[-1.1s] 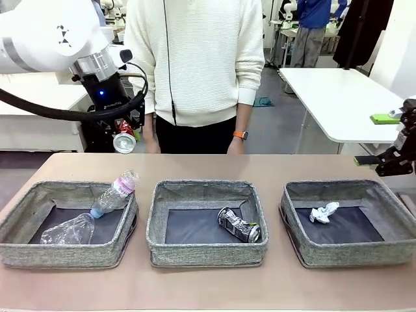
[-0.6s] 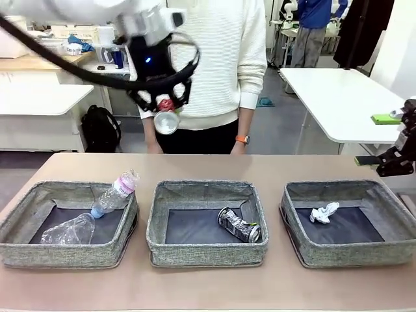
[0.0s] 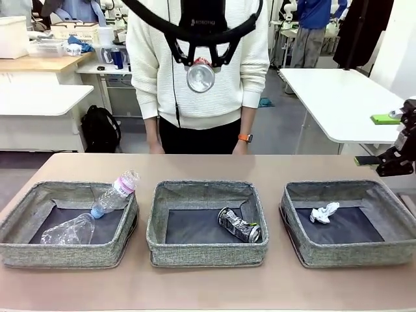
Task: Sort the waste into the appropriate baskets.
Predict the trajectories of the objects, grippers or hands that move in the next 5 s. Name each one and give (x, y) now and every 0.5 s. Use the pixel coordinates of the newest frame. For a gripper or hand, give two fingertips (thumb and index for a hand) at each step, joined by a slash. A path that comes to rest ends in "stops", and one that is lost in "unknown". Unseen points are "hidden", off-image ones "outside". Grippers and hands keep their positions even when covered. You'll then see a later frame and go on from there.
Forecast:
crushed red can: (201, 74) (199, 61) (211, 55) (212, 56) (212, 57) (212, 57) (212, 57) (212, 57) (212, 57) (212, 64) (204, 123)
hand on the left: (164, 160)/(160, 168) (175, 160)/(170, 168) (177, 160)/(173, 168) (177, 159)/(173, 168) (177, 159)/(173, 167) (178, 159)/(174, 167) (191, 144)/(187, 151) (203, 132)/(196, 145) (206, 130)/(196, 147) stops
hand on the right: (232, 161)/(235, 170) (244, 162)/(247, 170) stops
robot's left gripper: (212, 85)/(197, 84) (210, 72)/(193, 72) (222, 65)/(206, 66) (223, 66)/(207, 68) (223, 66)/(207, 68) (223, 66)/(207, 68) (223, 66)/(207, 68) (223, 66)/(207, 68) (223, 66)/(207, 68) (223, 66)/(207, 68) (223, 123)/(208, 123)

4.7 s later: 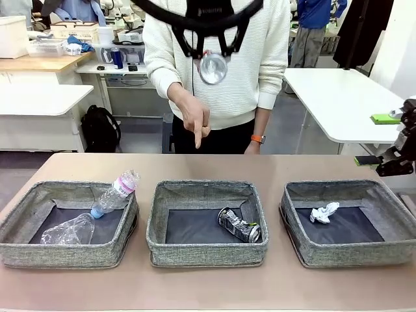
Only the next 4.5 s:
crushed red can: (212, 67) (199, 160) (194, 185) (197, 207) (197, 220) stops
hand on the left: (207, 131)/(198, 148) (207, 132)/(198, 149) (207, 132)/(198, 149) (197, 139)/(190, 150) (180, 155)/(175, 164) (169, 154)/(164, 163) (161, 154)/(156, 164) (155, 157)/(151, 166) (158, 158)/(154, 167) (166, 158)/(162, 167)
hand on the right: (244, 161)/(247, 170) (244, 161)/(247, 170) (244, 162)/(248, 170) (244, 162)/(248, 170) (243, 162)/(246, 170) (232, 161)/(235, 170) (224, 161)/(228, 170) (223, 162)/(226, 170) (227, 162)/(230, 171) (234, 163)/(237, 171)
robot's left gripper: (223, 74)/(207, 76) (215, 161)/(201, 160) (207, 190)/(193, 189) (218, 182)/(186, 179) (221, 181)/(185, 179) (233, 166)/(197, 170) (178, 94)/(168, 124) (70, 96)/(85, 139) (68, 101)/(79, 143) (63, 98)/(76, 140)

